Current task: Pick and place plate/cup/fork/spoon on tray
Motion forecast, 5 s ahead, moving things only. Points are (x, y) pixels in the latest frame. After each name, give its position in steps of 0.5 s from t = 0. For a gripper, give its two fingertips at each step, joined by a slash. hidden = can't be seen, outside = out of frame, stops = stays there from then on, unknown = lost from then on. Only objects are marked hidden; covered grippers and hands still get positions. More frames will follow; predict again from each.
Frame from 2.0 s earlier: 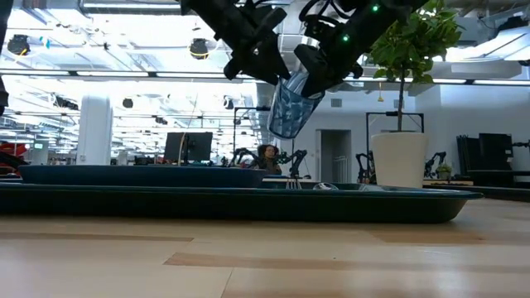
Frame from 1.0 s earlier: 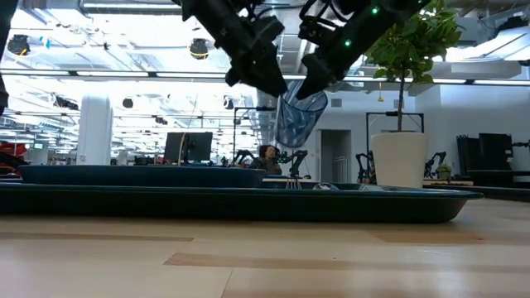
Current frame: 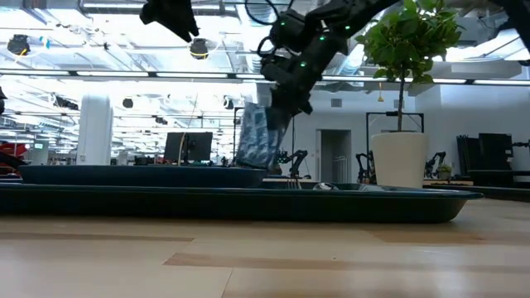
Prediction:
blue patterned cup: (260, 137) (263, 151) (265, 155) (265, 156) (265, 156) (265, 156) (258, 152) (226, 131) (193, 109) (161, 142) (156, 151)
metal fork with pink handle: (294, 189) (294, 189) (294, 189) (294, 189) (294, 189) (294, 189) (296, 189) (305, 189) (315, 190) stops
robot's left gripper: (192, 42)/(198, 37) (190, 46)/(196, 41) (189, 50)/(195, 45) (191, 49)/(197, 44) (203, 68)/(211, 63) (234, 125)/(246, 118) (249, 151)/(262, 144) (259, 127)/(259, 127) (190, 91)/(190, 91) (153, 122)/(153, 122) (144, 138)/(144, 138)
robot's right gripper: (265, 126)/(266, 127) (263, 142)/(264, 143) (263, 142)/(264, 143) (257, 136)/(262, 140) (297, 82)/(302, 91) (350, 41)/(354, 50) (366, 29)/(369, 37) (374, 32)/(375, 37) (383, 37)/(384, 41) (387, 52)/(389, 55) (386, 51)/(387, 54)

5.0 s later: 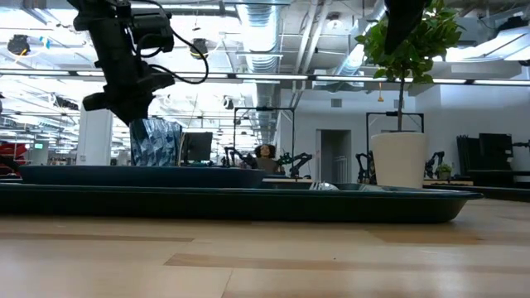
metal fork with pink handle: (315, 190) (315, 190) (315, 190) (315, 190) (315, 190) (315, 190) (309, 185) (299, 180) (308, 185) (317, 190) (318, 190)
metal spoon: (326, 189) (326, 189) (326, 189) (326, 189) (326, 189) (327, 189) (331, 189) (337, 189) stops
robot's left gripper: (144, 138)/(144, 138) (142, 135)/(151, 133) (138, 110)/(149, 107) (141, 56)/(151, 47) (135, 41)/(145, 30) (135, 41)/(145, 30) (134, 42)/(144, 31) (134, 43)/(143, 32) (135, 43)/(144, 34) (133, 54)/(143, 45) (136, 57)/(146, 49)
robot's right gripper: (386, 51)/(387, 54) (387, 51)/(388, 54) (366, 70)/(368, 74) (330, 161)/(334, 162) (330, 183)/(334, 184) (314, 175)/(318, 176) (315, 176)/(320, 177) (321, 195)/(325, 195) (308, 175)/(312, 175) (320, 180)/(324, 179) (318, 179)/(323, 177)

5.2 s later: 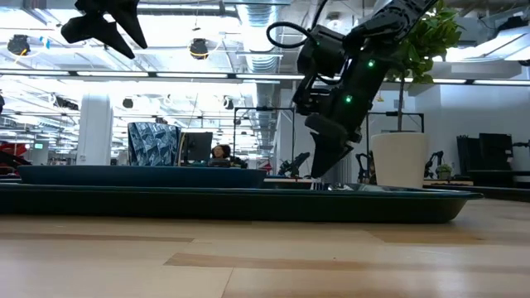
metal fork with pink handle: (318, 190) hidden (334, 189) (334, 189) (330, 189) (326, 189) (322, 189) stops
robot's right gripper: (312, 176)/(317, 175) (313, 193)/(317, 191) (311, 182)/(316, 181) (341, 188)/(344, 186) (343, 193)/(346, 192) (338, 195)/(342, 195) (349, 195)/(352, 195) (338, 190)/(342, 191) (343, 165)/(347, 166) (374, 188)/(377, 186) (378, 194)/(380, 193)

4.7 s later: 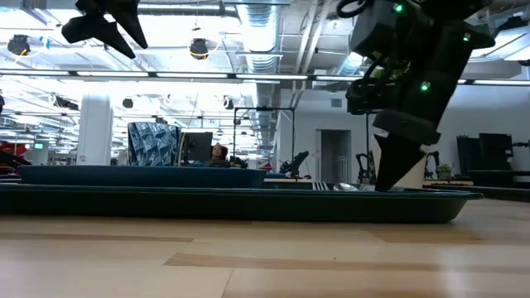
robot's right gripper: (376, 192)/(379, 190) (380, 194)/(383, 193) (377, 187)/(379, 187) (377, 191)/(380, 190) (375, 190)/(378, 190) (372, 189)/(376, 188) (373, 193)/(377, 193) (378, 192)/(381, 193) (371, 184)/(375, 186) (380, 195)/(384, 196) (385, 195)/(388, 197)

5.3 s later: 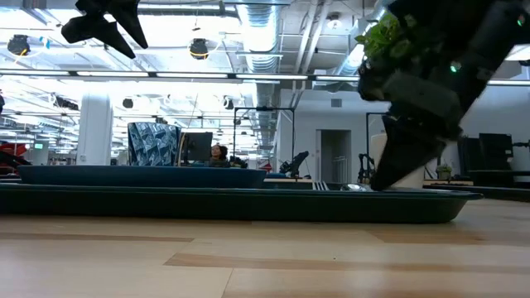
robot's left gripper: (136, 57)/(147, 49) (151, 46)/(160, 34) (152, 15)/(158, 4) (131, 15)/outside (118, 44)/(109, 22) (119, 66)/(110, 45) (121, 68)/(113, 48) stops
robot's right gripper: (376, 190)/(379, 191) (353, 9)/(350, 21) outside (436, 6)/(430, 18) (424, 59)/(420, 69) (424, 63)/(419, 72) stops

